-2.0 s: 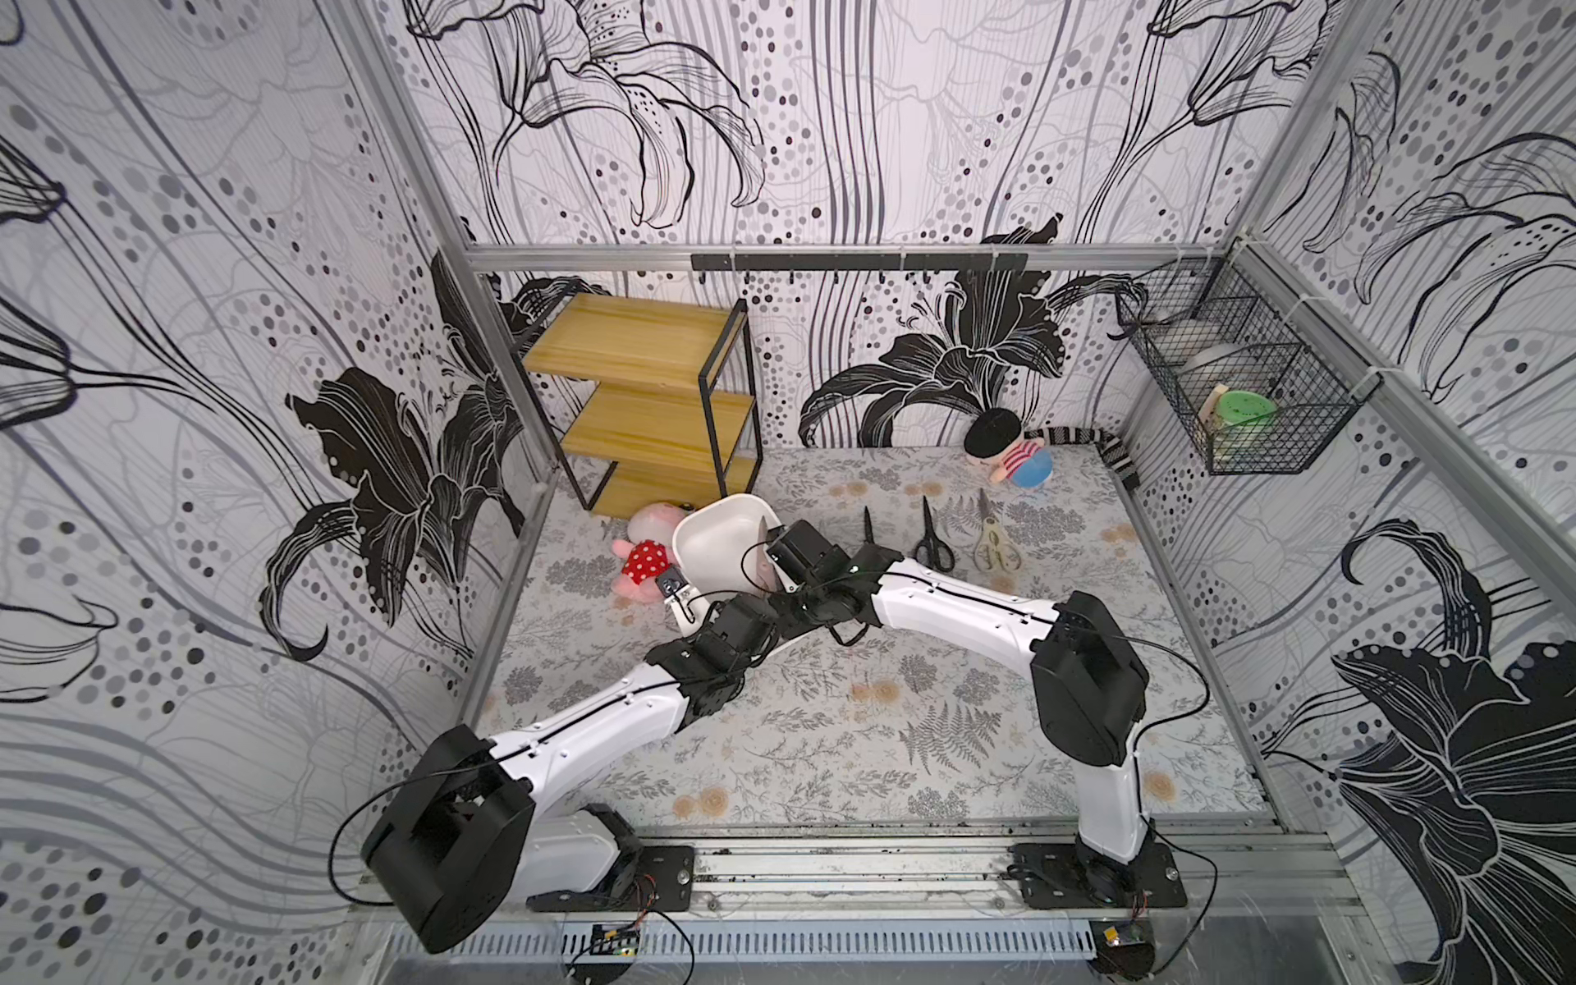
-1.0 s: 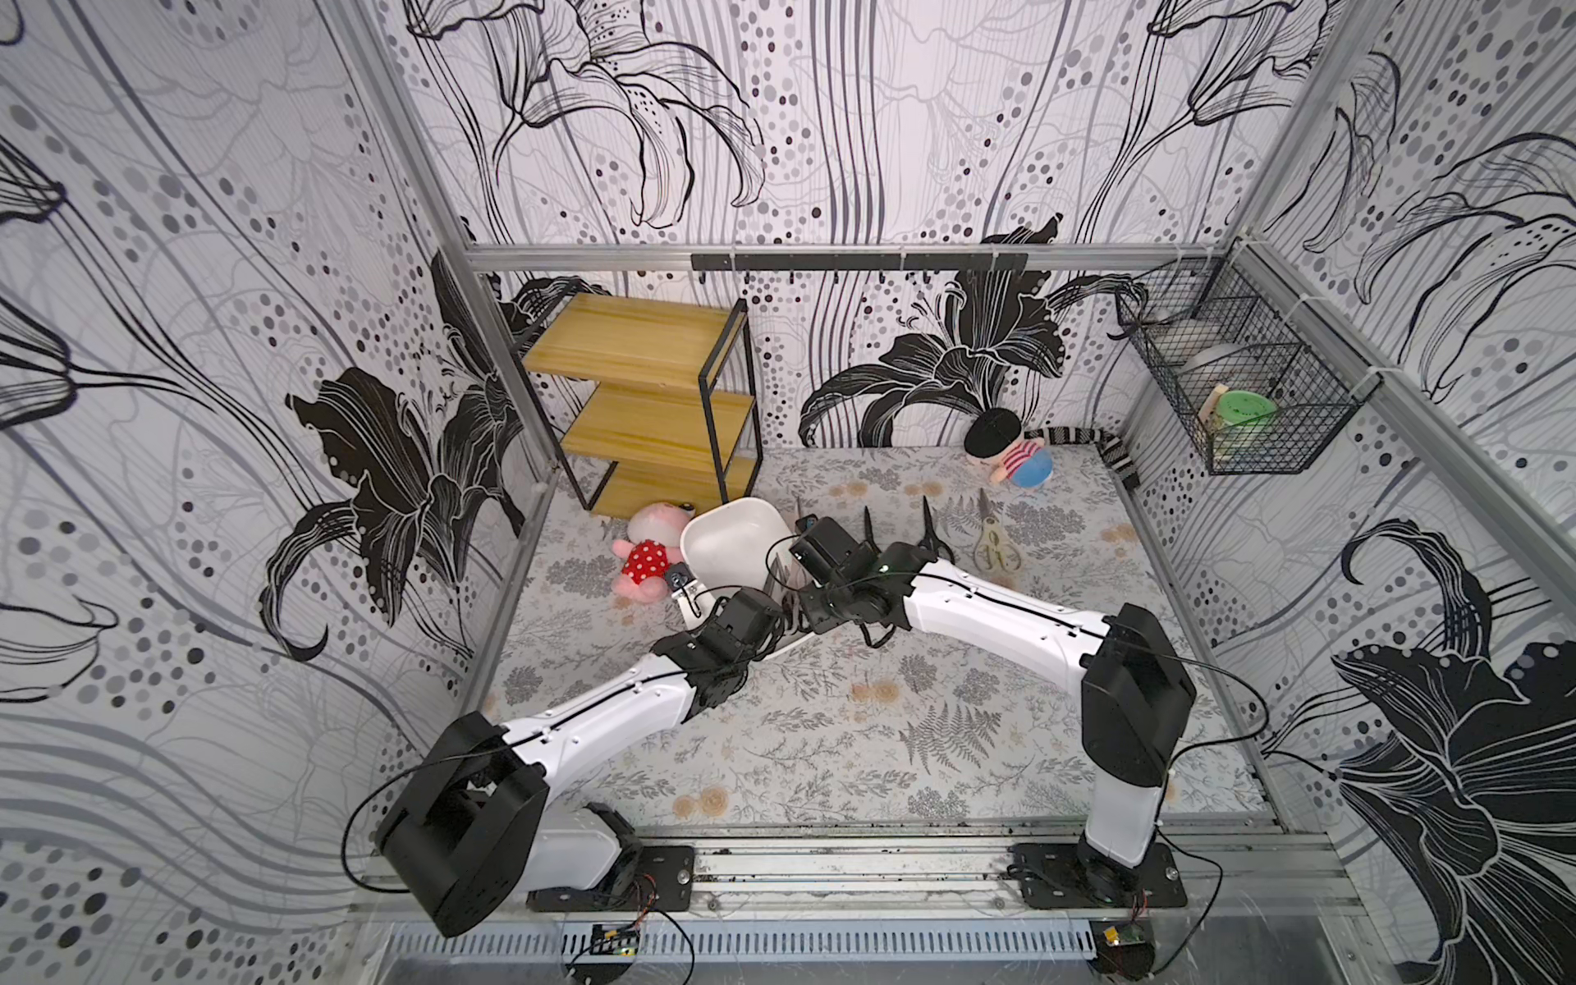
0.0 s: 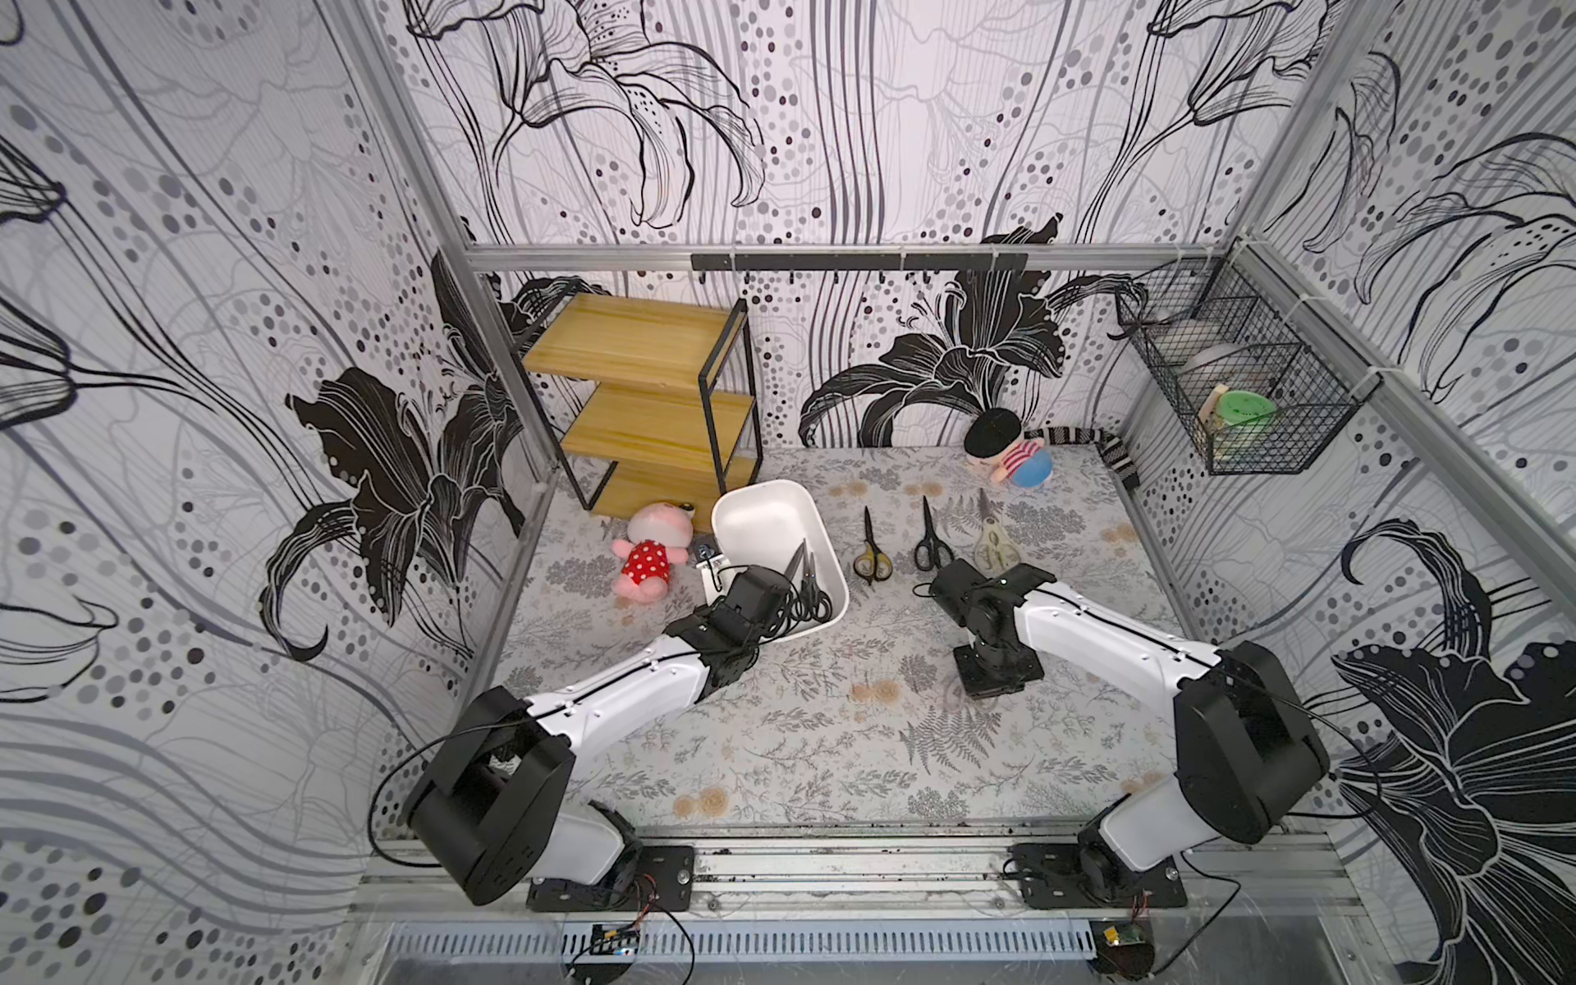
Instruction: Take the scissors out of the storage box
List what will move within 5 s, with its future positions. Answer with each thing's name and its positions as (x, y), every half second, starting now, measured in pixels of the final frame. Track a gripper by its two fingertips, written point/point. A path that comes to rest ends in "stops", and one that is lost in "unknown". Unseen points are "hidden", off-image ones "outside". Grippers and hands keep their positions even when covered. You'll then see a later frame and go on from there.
right gripper: (982, 682)/(995, 680) (990, 655)/(1002, 650) (999, 655)/(1011, 650) (995, 643)/(1015, 637) (984, 611)/(1009, 604) (947, 561)/(968, 567) (850, 563)/(868, 577) (791, 586)/(811, 594) stops

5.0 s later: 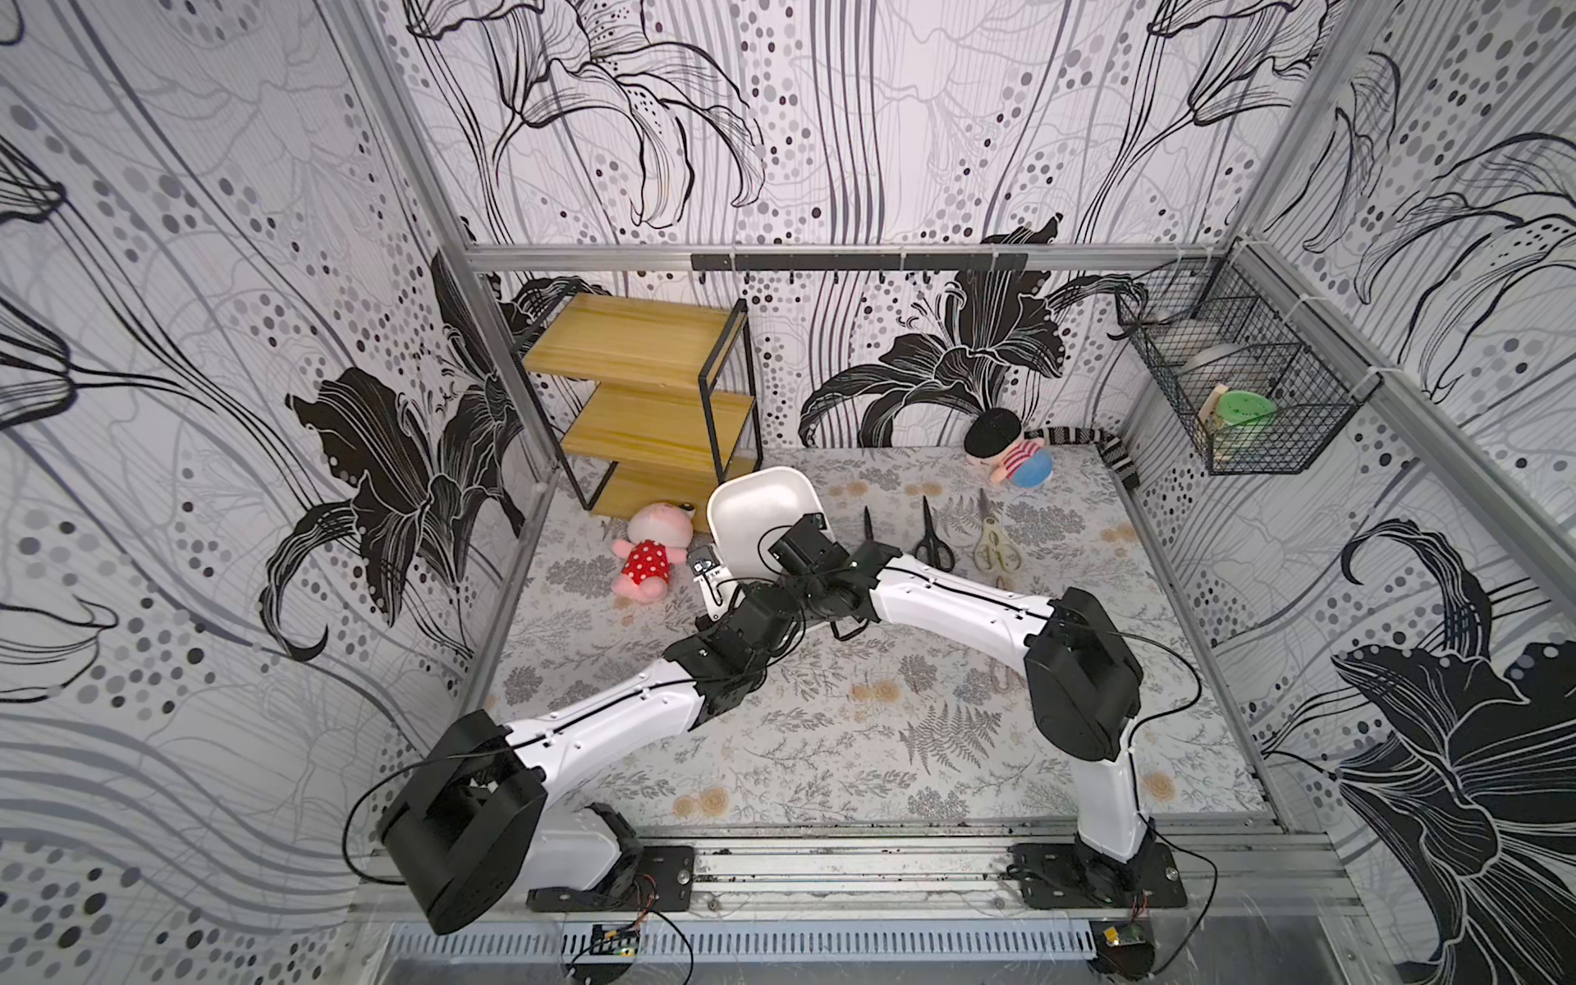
white storage box: (778, 547) (776, 549) (778, 554) (753, 552) (737, 558) (739, 561) (739, 561) (736, 559) (736, 556) (742, 555) (764, 549)
left gripper: (721, 564)/(734, 559) (719, 566)/(731, 561) (724, 571)/(736, 566) (701, 564)/(713, 559) (686, 569)/(698, 564) (687, 571)/(699, 566) (687, 571)/(699, 566) (685, 569)/(697, 564) (685, 566)/(697, 561) (689, 565)/(701, 560) (708, 566)/(721, 561)
right gripper: (795, 591)/(810, 596) (798, 596)/(808, 598) (805, 593)/(815, 596) (794, 593)/(804, 596) (853, 637)/(863, 637) (928, 675)/(938, 672) (954, 668)/(964, 666) (953, 667)/(970, 665) (934, 627)/(954, 629) (887, 582)/(906, 592) (799, 578)/(817, 590)

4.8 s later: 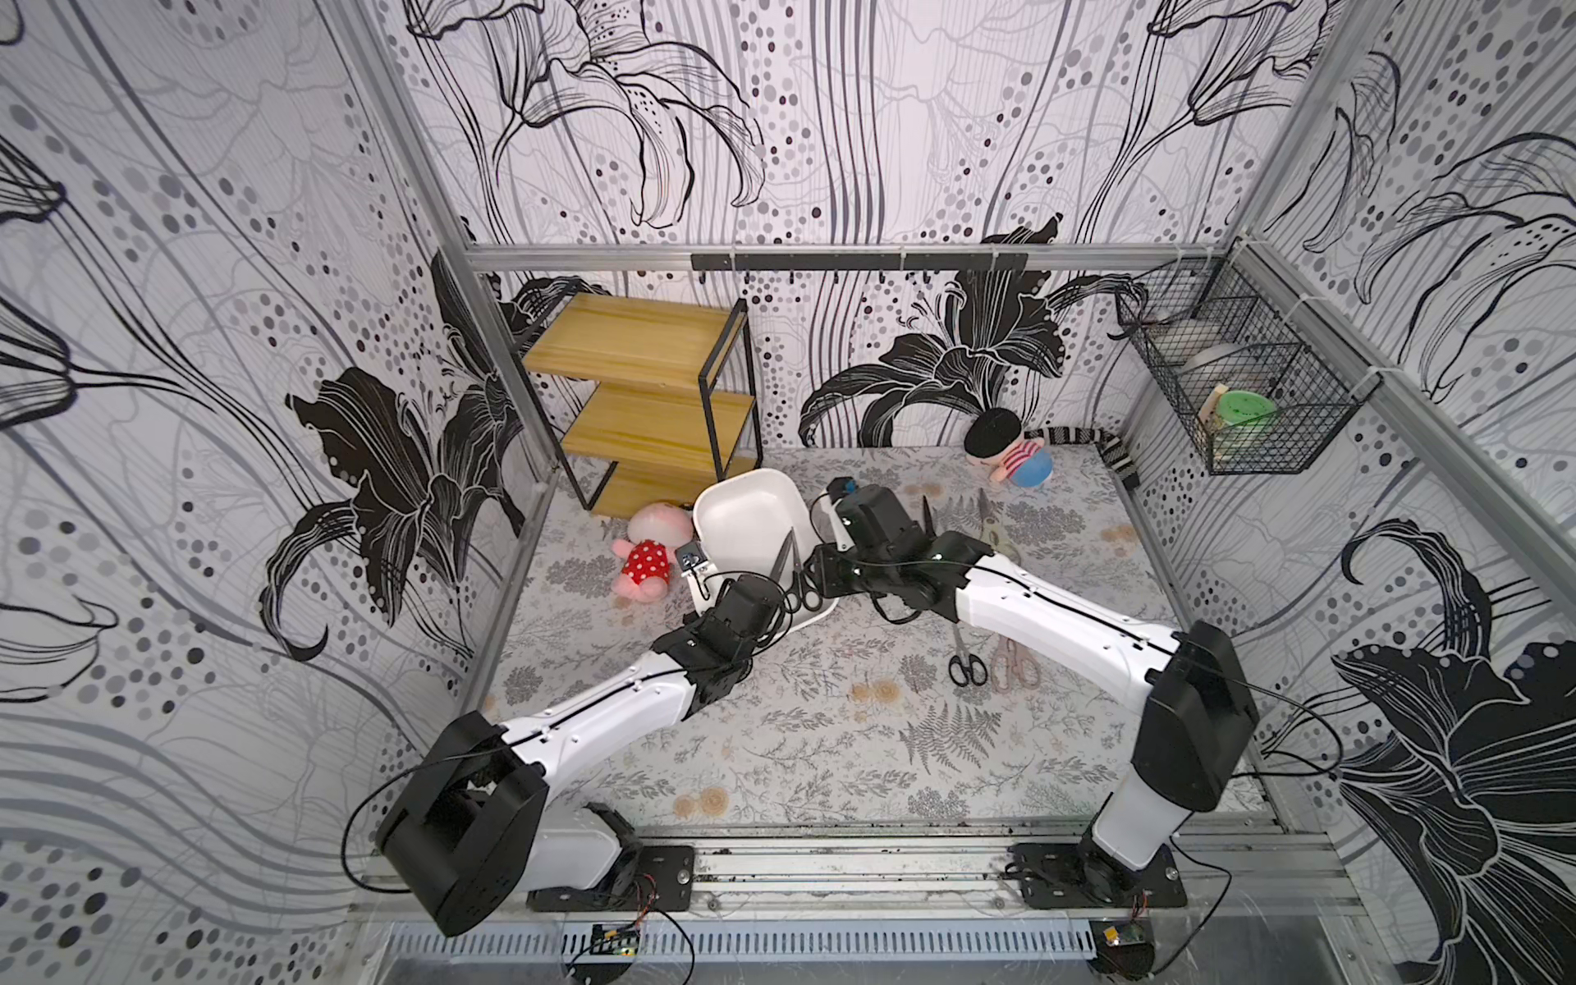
white storage box: (766, 552) (761, 544) (761, 546) (763, 551) (763, 556) (766, 553) (768, 549) (766, 549) (763, 549) (765, 587) (761, 620)
large black-handled scissors: (776, 581) (773, 584) (773, 586) hidden hidden hidden hidden hidden hidden hidden (757, 637)
left gripper: (709, 566)/(721, 561) (707, 564)/(719, 559) (709, 566)/(721, 561) (709, 568)/(721, 563) (707, 573)/(719, 568) (710, 569)/(723, 564) (713, 563)/(726, 559) (710, 561)/(722, 556) (707, 559)/(719, 554) (705, 587)/(718, 582) (696, 615)/(708, 610)
right gripper: (805, 574)/(823, 589) (785, 586)/(805, 593) (784, 588)/(803, 596) (781, 592)/(801, 598) (777, 597)/(796, 602) (782, 593)/(802, 598) (787, 588)/(807, 593) (781, 587)/(801, 592) (776, 586)/(795, 591) (777, 617)/(797, 618) (774, 639)/(794, 636)

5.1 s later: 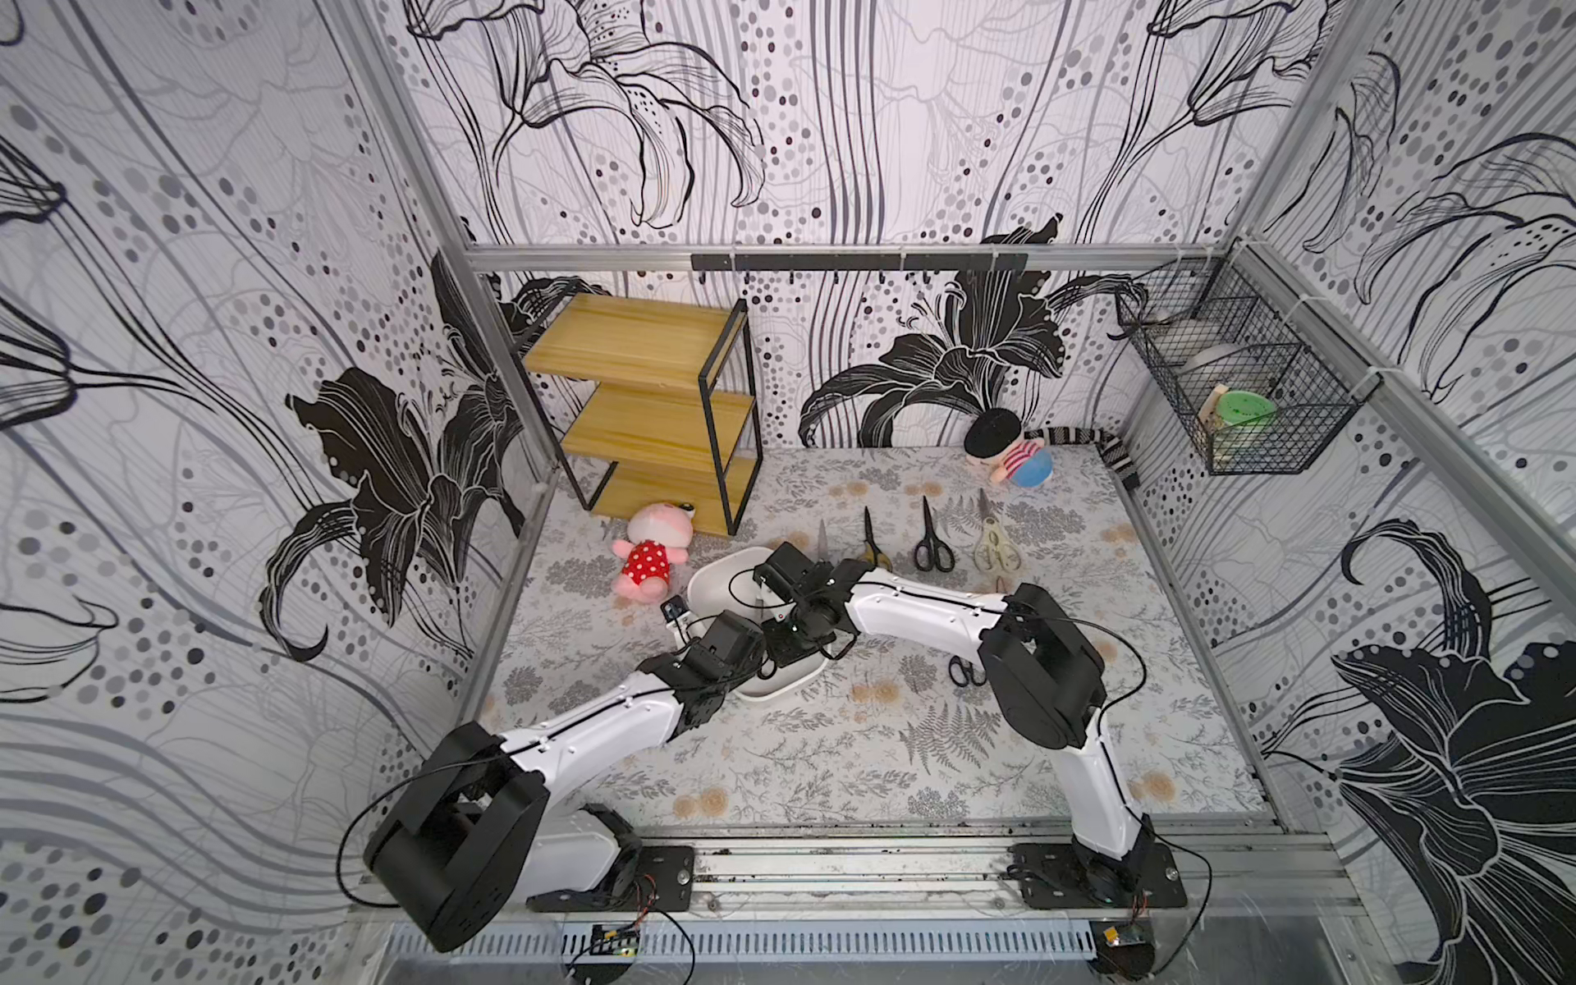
medium dark grey scissors: hidden (778, 625) (778, 625) hidden hidden hidden hidden hidden hidden hidden (899, 670)
left gripper: (692, 618)/(704, 613) (678, 622)/(699, 613) (654, 610)/(687, 598) (639, 599)/(676, 586) (633, 601)/(670, 586) (629, 603)/(666, 586) (612, 599)/(656, 583) (629, 578)/(674, 567) (633, 568)/(679, 564) (631, 578)/(682, 576) (630, 581)/(682, 579)
right gripper: (771, 638)/(791, 635) (760, 627)/(782, 623) (758, 623)/(780, 618) (766, 640)/(787, 635) (768, 638)/(783, 633) (771, 637)/(781, 634) (775, 625)/(785, 622) (841, 650)/(851, 647) (886, 683)/(896, 680) (892, 688)/(908, 683) (848, 634)/(869, 629)

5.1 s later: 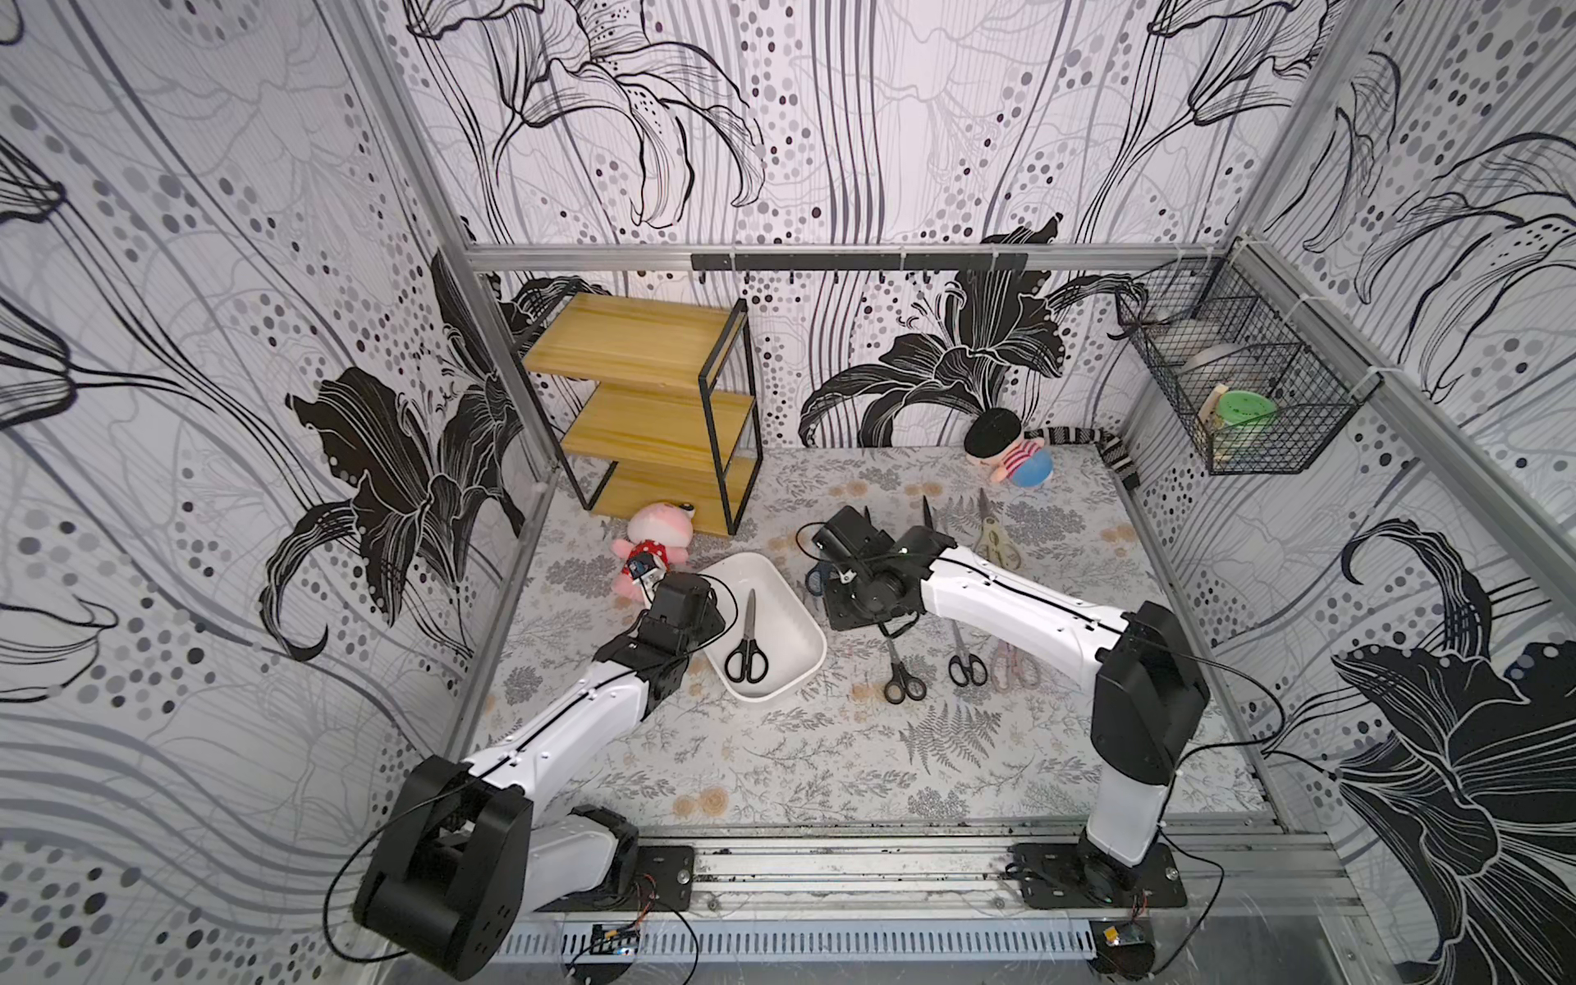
large black-handled scissors: (746, 643) (746, 643) (747, 643) (750, 643) (753, 637) (753, 629) (775, 602) (845, 644) (847, 665) (817, 660) (828, 670)
left gripper: (630, 581)/(682, 579) (620, 596)/(669, 584) (610, 609)/(660, 594) (609, 610)/(658, 596) (606, 613)/(655, 596) (606, 615)/(655, 598) (612, 604)/(661, 587) (616, 587)/(665, 572) (617, 583)/(666, 568) (610, 589)/(660, 574) (609, 593)/(658, 578)
right gripper: (837, 621)/(859, 616) (762, 626)/(784, 619) (745, 654)/(765, 649) (748, 659)/(764, 654) (751, 654)/(761, 651) (751, 647)/(761, 644) (775, 622)/(785, 617) (842, 663)/(852, 658) (845, 685)/(855, 680) (817, 679)/(827, 674) (828, 690)/(838, 685)

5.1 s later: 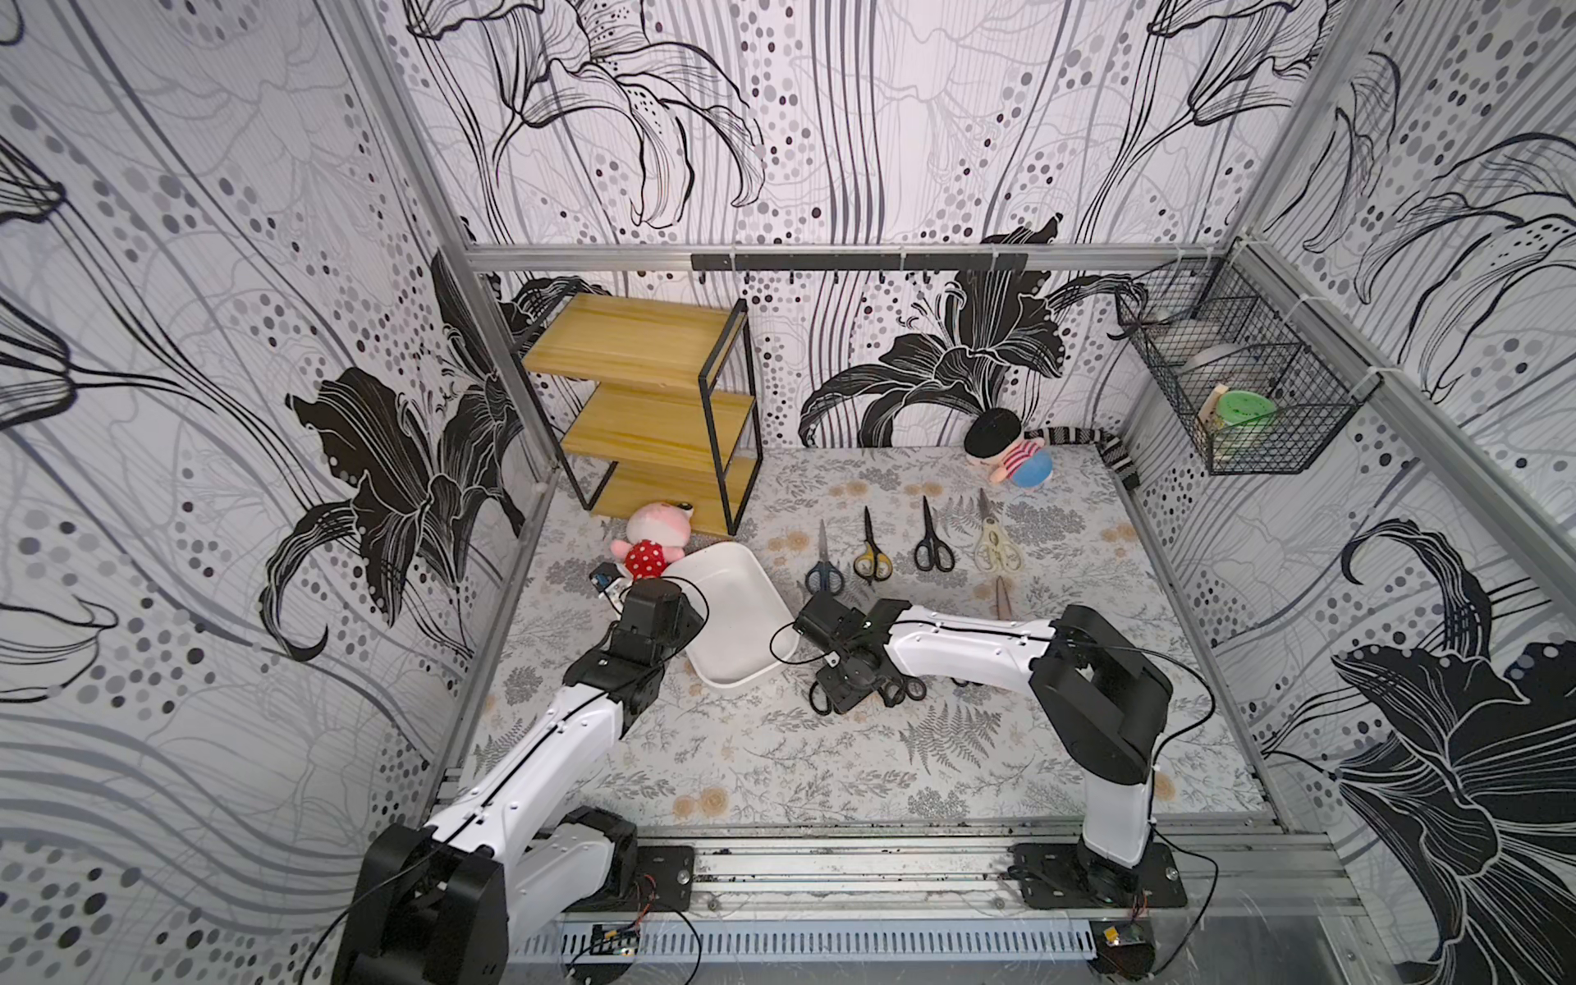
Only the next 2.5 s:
right gripper: (830, 692)/(840, 687) (847, 675)/(868, 668) (951, 600)/(983, 596) (1024, 610)/(1080, 610) (1027, 585)/(1102, 594) (1024, 584)/(1103, 596)

